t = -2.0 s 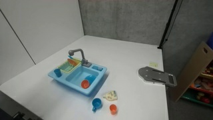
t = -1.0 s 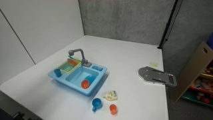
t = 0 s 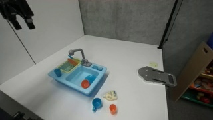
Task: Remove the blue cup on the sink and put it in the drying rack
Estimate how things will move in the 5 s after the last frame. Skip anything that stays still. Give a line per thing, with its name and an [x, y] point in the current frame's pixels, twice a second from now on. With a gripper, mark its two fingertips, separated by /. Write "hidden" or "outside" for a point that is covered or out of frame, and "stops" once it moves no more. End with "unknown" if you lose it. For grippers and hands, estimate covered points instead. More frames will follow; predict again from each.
gripper: [32, 30]/[20, 30] [34, 33]/[22, 34] [38, 35]/[25, 34] [47, 43]/[34, 41] [52, 55]/[40, 53] [55, 64]/[44, 62] [55, 66]/[45, 64] [57, 66]/[47, 64] [59, 68]/[49, 66] [62, 69]/[52, 67] [62, 71]/[52, 69]

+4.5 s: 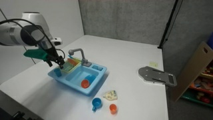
small blue cup: [58, 73] [57, 73] [57, 72] [57, 69] [58, 62] [59, 59] [61, 61] [64, 64] [64, 66] [65, 67] [66, 67]
gripper: [62, 69]/[52, 67] [62, 71]/[53, 69] [60, 73]/[56, 72] [60, 70]/[56, 69] [61, 62]/[57, 61] [62, 59]/[58, 58] [65, 61]/[61, 60] [67, 65]/[63, 64] [67, 67]/[63, 66] [68, 68]/[64, 67] [68, 68]/[64, 68]

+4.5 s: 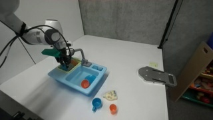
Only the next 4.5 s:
gripper: [68, 68]/[64, 67] [68, 68]/[64, 68] [70, 67]/[61, 66] [67, 65]/[58, 64] [61, 64]/[52, 63] [61, 63]/[52, 61] [65, 57]/[56, 54] [63, 51]/[55, 47] [57, 46]/[48, 43] [50, 41]/[38, 38]

